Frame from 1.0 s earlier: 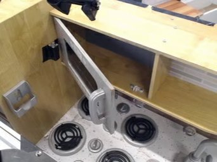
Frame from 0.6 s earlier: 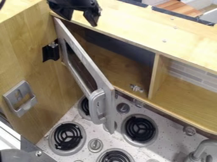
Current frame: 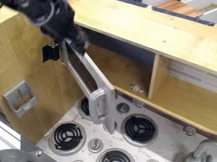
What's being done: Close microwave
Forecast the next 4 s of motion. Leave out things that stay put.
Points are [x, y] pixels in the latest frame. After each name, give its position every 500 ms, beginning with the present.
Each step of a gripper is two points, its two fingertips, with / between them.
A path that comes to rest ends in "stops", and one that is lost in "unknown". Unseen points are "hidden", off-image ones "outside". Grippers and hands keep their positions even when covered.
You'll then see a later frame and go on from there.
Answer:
gray microwave door: [84, 73] [84, 73] [84, 73] [87, 72] [96, 69] [103, 63] [105, 60] stops
black robot gripper: [59, 44]/[82, 55] [62, 63]/[80, 76] [72, 73]/[88, 86] [84, 75]/[100, 86] [100, 69]/[118, 78] [116, 64]/[137, 71] [129, 58]/[150, 66] [130, 62]/[150, 69] [116, 45]/[140, 52]

